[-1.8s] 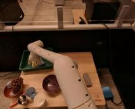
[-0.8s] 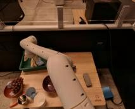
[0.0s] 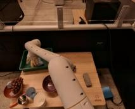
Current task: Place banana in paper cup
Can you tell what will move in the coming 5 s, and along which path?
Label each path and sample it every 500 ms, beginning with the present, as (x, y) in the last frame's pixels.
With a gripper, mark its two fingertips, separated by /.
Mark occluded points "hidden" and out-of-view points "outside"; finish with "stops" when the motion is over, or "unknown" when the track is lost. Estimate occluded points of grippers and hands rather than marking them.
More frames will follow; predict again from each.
peeled yellow banana: (34, 63) (32, 63) (30, 63) (29, 63) stops
blue-grey sponge: (39, 62) (37, 62) (36, 62) (35, 62) (35, 62) (35, 62) (35, 62) (35, 62) (38, 62) (39, 61) (39, 61)
robot's right gripper: (36, 64)/(25, 63) (35, 65)/(25, 64) (33, 65)/(26, 64) (30, 64)/(30, 64) (32, 62)/(31, 62) (32, 60)/(30, 60) (34, 63)/(25, 62) (34, 62)/(21, 62) (34, 62)/(21, 61) (31, 62)/(22, 61) (31, 62)/(22, 62)

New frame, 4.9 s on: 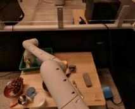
peeled yellow banana: (28, 63) (28, 64) (28, 64) (27, 64) (25, 63) (21, 63) (18, 65) (19, 69) (20, 73) (20, 77) (21, 81)
robot's right gripper: (31, 62)/(22, 62) (32, 63)/(22, 63) (29, 64)/(25, 64) (26, 62)/(26, 62) (23, 60)/(22, 60) (18, 59)/(17, 59) (15, 62)/(14, 62) (12, 73)/(11, 73) (18, 81)/(17, 82) (21, 88)/(20, 88) (22, 88)/(21, 88)

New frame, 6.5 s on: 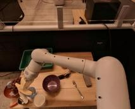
peeled yellow banana: (24, 92) (25, 96) (23, 100) (30, 102) (35, 103) (37, 102) (39, 100) (40, 100) stops
robot's right gripper: (22, 90)/(21, 91) (24, 93)/(23, 94) (23, 99)/(22, 99) (28, 101)/(28, 101) (33, 102)/(32, 102) (38, 99)/(32, 104) (44, 94)/(29, 105) (44, 92)/(27, 103) (43, 91)/(24, 99) stops

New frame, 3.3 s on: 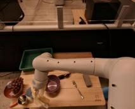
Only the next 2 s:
robot's right gripper: (44, 93)/(28, 104) (43, 91)/(26, 101) (43, 91)/(24, 99) stops

